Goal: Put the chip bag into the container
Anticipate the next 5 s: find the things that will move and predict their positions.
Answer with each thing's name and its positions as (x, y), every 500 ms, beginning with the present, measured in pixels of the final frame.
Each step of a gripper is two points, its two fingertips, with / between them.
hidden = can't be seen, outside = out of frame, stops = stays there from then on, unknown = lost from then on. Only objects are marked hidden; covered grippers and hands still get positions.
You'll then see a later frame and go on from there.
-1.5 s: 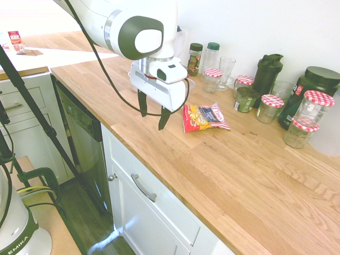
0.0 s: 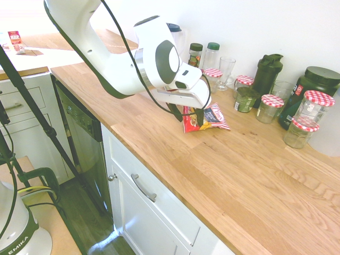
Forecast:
red and yellow chip bag: (204, 118) (205, 118) (206, 118) (207, 118) (205, 116) (196, 107) (185, 89) (174, 63) (167, 65) (166, 75) (163, 78)
gripper: (200, 123)/(182, 119) (201, 127)/(182, 123) (199, 128)/(185, 127) (194, 129)/(187, 129) (190, 129)/(190, 129) (187, 109)/(187, 109) (178, 84)/(178, 84) (175, 46)/(175, 46) (169, 50)/(169, 50) (168, 60)/(168, 60) (167, 65)/(163, 65)

